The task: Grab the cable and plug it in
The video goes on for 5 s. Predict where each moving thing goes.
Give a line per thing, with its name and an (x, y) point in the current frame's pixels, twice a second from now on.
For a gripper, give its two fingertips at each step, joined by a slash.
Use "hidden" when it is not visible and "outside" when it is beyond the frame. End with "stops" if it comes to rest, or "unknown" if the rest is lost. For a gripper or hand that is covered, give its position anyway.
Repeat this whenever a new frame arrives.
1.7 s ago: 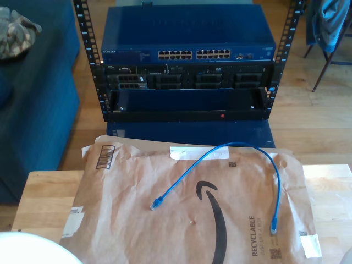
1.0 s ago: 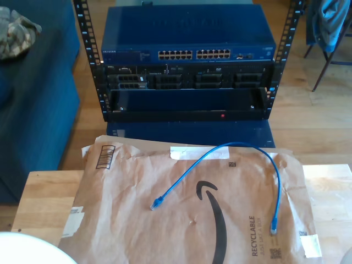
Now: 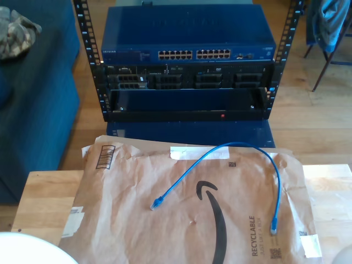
robot's left gripper: outside outside outside outside (18, 252)/(34, 216) (59, 220)/(71, 186) (63, 220)/(74, 188) (63, 222)/(75, 190) stops
robot's right gripper: outside outside outside (306, 169)/(330, 202) (224, 134)/(246, 163) (208, 108)/(230, 134) (186, 141)/(210, 163) (161, 166)/(185, 188) (162, 182)/(183, 204) (164, 185)/(180, 204) (165, 190)/(176, 203)

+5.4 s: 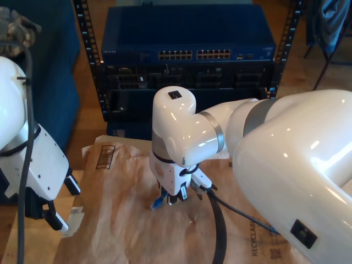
blue ethernet cable: (238, 144) (240, 145) (273, 161) (291, 174) (289, 177) (283, 169) (278, 155) (278, 152) stops
robot's left gripper: (63, 223)/(74, 191) (63, 223)/(74, 191) (83, 211)/(92, 179) (127, 182)/(131, 149) (161, 126)/(164, 92) (187, 92)/(191, 58) (200, 92)/(206, 55) (205, 84)/(212, 45) (205, 71)/(211, 36) (205, 61)/(208, 38) (205, 60)/(207, 40)
robot's right gripper: (166, 191)/(173, 200) (169, 196)/(171, 199) (188, 167)/(189, 169) (224, 142)/(225, 145) (231, 115)/(232, 118) (228, 94)/(228, 97) (229, 65)/(228, 68) stops

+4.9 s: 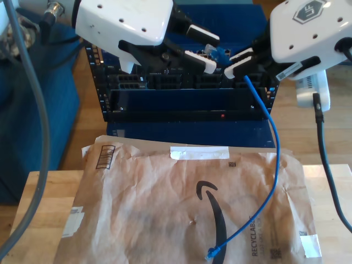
blue ethernet cable: (278, 151) (278, 151) (277, 150) (277, 150) (270, 149) (262, 147) (254, 152) (249, 153) (249, 144) (244, 135) (250, 133)
robot's left gripper: (205, 60)/(208, 40) (200, 54)/(201, 41) (201, 55)/(202, 44) (203, 51)/(204, 40) (204, 52)/(205, 44) (204, 51)/(204, 47) (181, 46)/(182, 44) (172, 46)/(174, 46) (164, 37)/(165, 37) (147, 23)/(149, 25) (142, 15)/(145, 17)
robot's right gripper: (230, 67)/(230, 70) (230, 67)/(230, 70) (230, 66)/(229, 69) (228, 66)/(228, 69) (229, 65)/(228, 68) (236, 44)/(236, 84) (259, 13)/(259, 77) outside/(280, 64) outside/(275, 21) outside/(205, 35) outside/(168, 49)

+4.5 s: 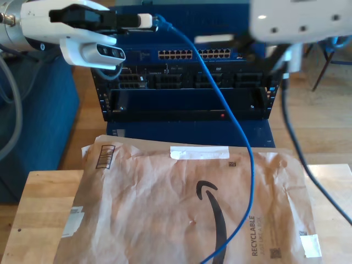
blue ethernet cable: (244, 135) (250, 133) (256, 130) (243, 131) (247, 129) (259, 131) (289, 151) (333, 171) (347, 174) (347, 177) (348, 183)
robot's left gripper: (147, 23)/(149, 25) (142, 15)/(145, 17) (141, 17)/(144, 19) (140, 18)/(144, 20) (139, 18)/(143, 20) (126, 8)/(143, 14) (109, 65)/(123, 75) (17, 164)/(28, 144) outside outside outside
robot's right gripper: outside/(205, 35) outside/(168, 49) outside/(166, 35) (159, 5)/(160, 32) (157, 11)/(158, 32) (155, 17)/(155, 26) (187, 30)/(186, 37) (263, 61)/(261, 67) (275, 89)/(274, 94) (276, 105)/(275, 110) (275, 112)/(274, 117)

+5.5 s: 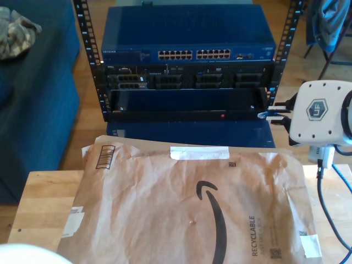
blue ethernet cable: (348, 185) (348, 178) (344, 177) (337, 177) (327, 179) (323, 178) (311, 174) (297, 171) (283, 167) (286, 164) (270, 151)
robot's right gripper: (274, 114)/(273, 119) (278, 105)/(277, 110) (266, 104)/(266, 109) (253, 112)/(253, 117) (231, 109)/(231, 114) (231, 114)/(232, 118) (230, 104)/(231, 109) (225, 100)/(225, 104) (213, 82)/(213, 86) (227, 75)/(227, 79) (225, 64)/(224, 67)

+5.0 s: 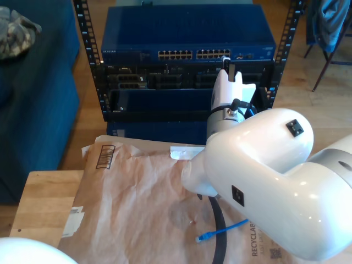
blue ethernet cable: (270, 151) (273, 147) (273, 145) (273, 144) (272, 142) (271, 142) (269, 141) (269, 141) (267, 138) stops
robot's right gripper: (225, 64)/(224, 67) (232, 64)/(231, 67) (236, 60)/(235, 63) (231, 60)/(231, 63) (231, 59)/(230, 63) (229, 60)/(229, 63) (227, 58)/(227, 61) (230, 59)/(229, 62) (229, 55)/(228, 58) (230, 54)/(228, 67) (233, 62)/(229, 87)

